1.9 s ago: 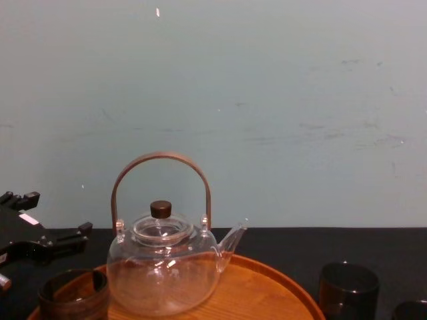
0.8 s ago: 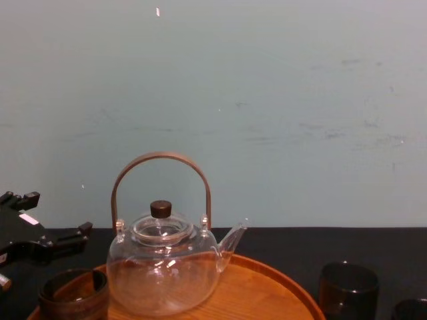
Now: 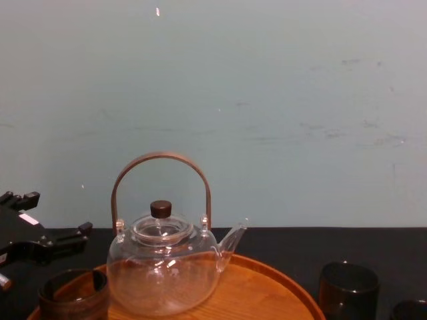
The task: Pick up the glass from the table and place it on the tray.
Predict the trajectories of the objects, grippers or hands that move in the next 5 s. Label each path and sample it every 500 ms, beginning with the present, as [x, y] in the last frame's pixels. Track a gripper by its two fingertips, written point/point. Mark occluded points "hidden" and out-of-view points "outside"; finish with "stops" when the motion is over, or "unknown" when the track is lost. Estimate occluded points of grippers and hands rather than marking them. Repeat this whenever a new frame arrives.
dark tinted glass: [412, 314] [412, 314] [410, 309] [372, 291] [321, 290] [274, 299] [254, 306] [248, 310] [244, 314] stops
right gripper: outside outside [395, 319]/[425, 301] [346, 301]/[378, 266] [293, 301]/[325, 261] [246, 319]/[278, 275] [228, 319]/[256, 290] [222, 319]/[248, 299] [220, 319]/[247, 310] [222, 319]/[250, 317] [226, 319]/[253, 317]

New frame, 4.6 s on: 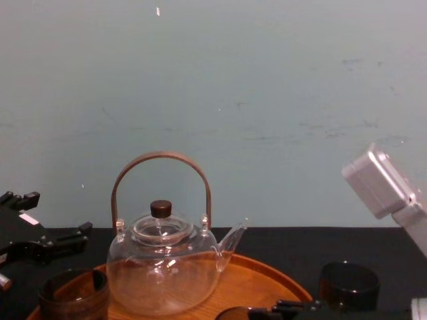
right gripper: [223, 319]/[250, 318] [227, 319]/[254, 316] [231, 319]/[258, 315] [236, 319]/[262, 313] [283, 319]/[308, 307] [362, 319]/[388, 283] [366, 319]/[396, 307] [359, 318]/[396, 297] [365, 308]/[403, 283] [346, 305]/[380, 279] [332, 302]/[367, 277]

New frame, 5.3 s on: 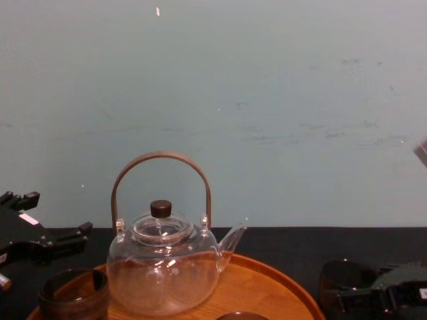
dark tinted glass: [348, 294] [348, 294] [348, 294] [348, 284] [348, 254] [319, 228] [282, 244] [266, 267] [266, 281] [266, 289] [267, 290]
right gripper: [326, 299]/[362, 275] [318, 299]/[354, 275] [319, 298]/[355, 275] [321, 286]/[355, 265] [323, 253]/[356, 233] [293, 230]/[326, 206] [256, 246]/[288, 220] [240, 269]/[271, 243] [240, 287]/[271, 259] [240, 295]/[270, 267] [240, 298]/[271, 269]

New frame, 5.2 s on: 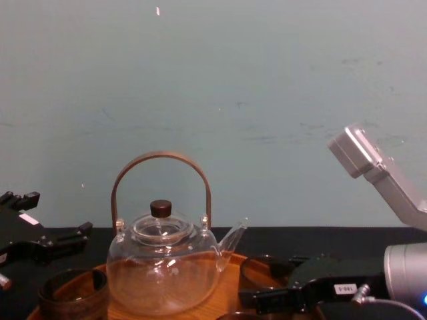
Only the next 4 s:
right gripper: [240, 299]/[271, 270] [239, 300]/[273, 269] [256, 298]/[287, 265] [305, 284]/[334, 252] [363, 258]/[396, 228] [380, 228]/[423, 204] [380, 230]/[426, 208] [377, 237]/[425, 217] [376, 237]/[424, 217]

